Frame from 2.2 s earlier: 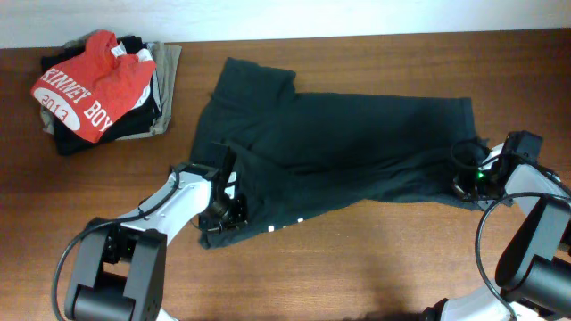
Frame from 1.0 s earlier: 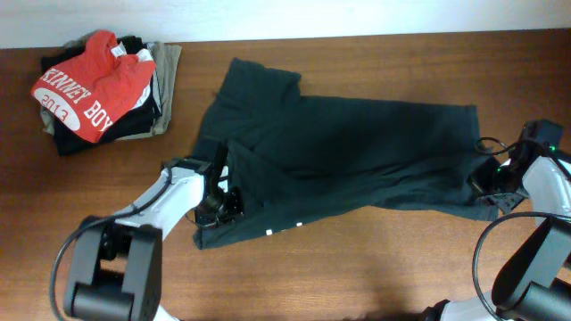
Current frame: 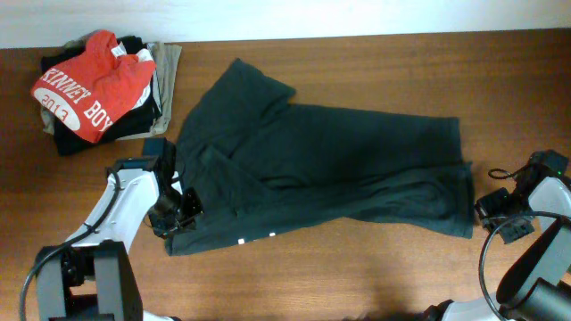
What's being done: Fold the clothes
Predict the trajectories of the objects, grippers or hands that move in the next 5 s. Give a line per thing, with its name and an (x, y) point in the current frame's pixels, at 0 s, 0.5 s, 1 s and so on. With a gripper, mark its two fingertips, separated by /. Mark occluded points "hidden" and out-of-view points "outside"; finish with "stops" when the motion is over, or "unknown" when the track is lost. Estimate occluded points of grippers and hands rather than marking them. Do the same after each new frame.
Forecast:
dark green Nike T-shirt: (305, 165) (307, 166) (314, 168) (323, 170) stops
robot's left gripper: (194, 229)/(194, 229) (194, 223)/(194, 223) (193, 221)/(195, 220) (178, 155)/(218, 142) (187, 111)/(226, 105) (222, 74)/(253, 79) (221, 85)/(252, 91) (235, 88)/(235, 88) (231, 105)/(231, 105) (230, 112)/(230, 112) (234, 112)/(234, 112)
robot's right gripper: (485, 228)/(485, 228) (444, 205)/(444, 205) (469, 219)/(469, 219) (481, 138)/(510, 175) (480, 138)/(508, 174) (479, 138)/(508, 174) (479, 138)/(508, 174) (479, 138)/(508, 174) (481, 134)/(510, 171) (462, 112)/(498, 129) (455, 121)/(482, 134)

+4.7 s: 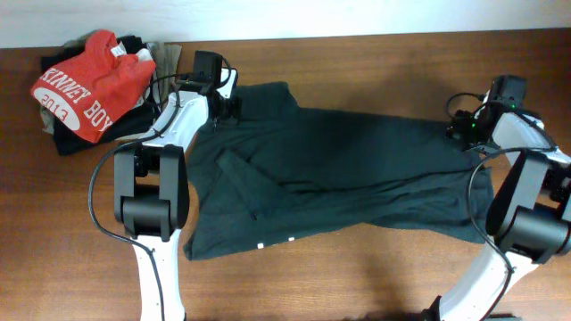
dark green Nike T-shirt: (325, 172) (325, 172) (325, 172) (329, 171) (333, 186) (339, 203) (341, 208) (338, 209) (326, 208) (306, 207) (291, 205)
robot's left gripper: (231, 112)/(231, 112) (234, 109)/(234, 109) (217, 96)/(251, 100) (233, 96)/(233, 96) (216, 131)/(216, 131) (229, 192)/(229, 192) (223, 223)/(224, 223) (216, 187)/(233, 187) (250, 216)/(250, 216) (212, 221)/(212, 221) (143, 215)/(180, 194)
robot's right gripper: (452, 131)/(480, 143) (455, 124)/(480, 135) (453, 123)/(479, 135) (465, 125)/(465, 125) (494, 143)/(494, 143) (504, 167)/(505, 167) (494, 197)/(503, 203) (476, 181)/(504, 202) (432, 202)/(432, 202) (443, 204)/(443, 204) (461, 175)/(488, 194)

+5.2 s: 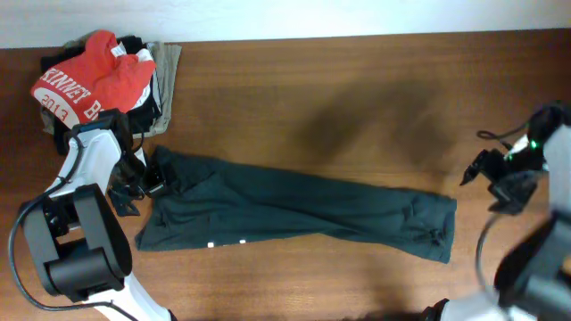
dark green Nike T-shirt: (291, 205) (291, 205) (286, 205) (305, 201) (295, 201) (289, 206) (285, 211) stops
robot's left gripper: (142, 214)/(179, 194) (142, 213)/(179, 192) (144, 211)/(181, 191) (151, 206)/(188, 187) stops
robot's right gripper: (461, 184)/(487, 207) (426, 198)/(454, 226) (414, 223)/(415, 223) (440, 167)/(441, 167) (361, 163)/(361, 164) (332, 155)/(371, 163) (312, 213)/(313, 213) (341, 199)/(374, 202) (353, 256)/(353, 256) (327, 216)/(335, 216) (350, 212)/(366, 213)

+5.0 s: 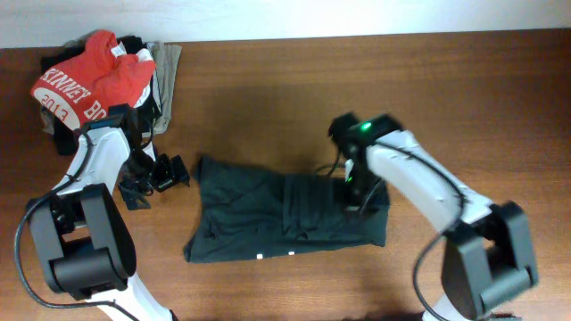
dark green Nike T-shirt: (284, 212) (284, 212) (281, 213) (280, 211) (282, 207) (287, 206) (303, 218) (302, 210) stops
robot's left gripper: (152, 206)/(189, 186) (182, 201)/(213, 185) (223, 208)/(236, 202) (176, 179)/(177, 179) (229, 163)/(229, 163) (284, 184)/(284, 184) (303, 203)/(329, 212) (272, 148)/(302, 156) (314, 166)/(337, 171) (349, 208)/(357, 211) (317, 174)/(341, 185)
robot's right gripper: (349, 222)/(354, 223) (396, 182)/(439, 195) (396, 183)/(440, 195) (395, 184)/(439, 197) (389, 189)/(432, 201) (373, 194)/(413, 204) (379, 190)/(419, 202) (415, 189)/(452, 209) stops

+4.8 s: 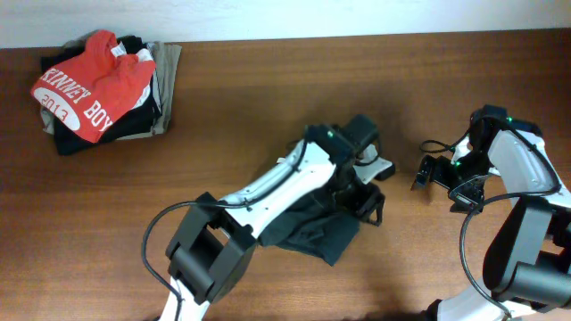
dark green Nike T-shirt: (302, 213) (302, 211) (302, 212) (302, 213) (305, 217) (309, 223) (312, 230) (313, 231) (314, 231) (333, 233) (343, 234)
robot's left gripper: (359, 212)/(379, 224) (231, 184)/(261, 187) (256, 223)/(284, 227) (263, 233)/(291, 235) (308, 251)/(310, 251) (320, 240)/(345, 260) (219, 155)/(251, 156) (218, 163)/(250, 163) stops
robot's right gripper: (413, 188)/(450, 209) (413, 186)/(449, 207) (413, 186)/(449, 207) (413, 186)/(449, 207) (413, 186)/(449, 207) (409, 184)/(443, 206) (341, 210)/(373, 215) (318, 227)/(347, 227) (332, 230)/(336, 230) (373, 220)/(378, 220) (398, 211)/(398, 211)

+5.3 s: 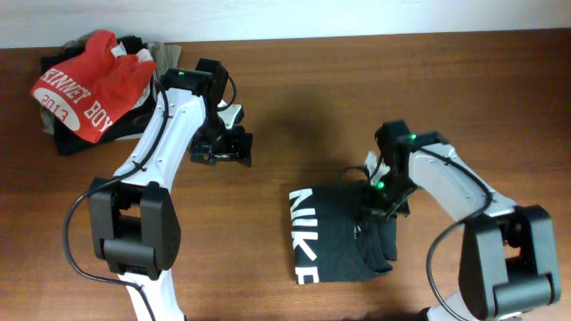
dark green Nike T-shirt: (343, 234) (353, 235) (358, 235) (352, 220) (302, 176) (223, 120) (145, 63) (120, 60) (110, 68) (104, 70) (104, 70)
robot's left gripper: (217, 163)/(249, 164) (219, 165)/(259, 164) (301, 218)/(328, 218) (336, 218)/(338, 218) (238, 131)/(240, 131) (170, 56)/(171, 56) (107, 41)/(109, 40) (95, 55)/(97, 54) (54, 100)/(73, 84) (41, 123)/(41, 123) (76, 67)/(78, 66)
robot's right gripper: (359, 218)/(365, 219) (390, 188)/(419, 194) (449, 151)/(489, 174) stops

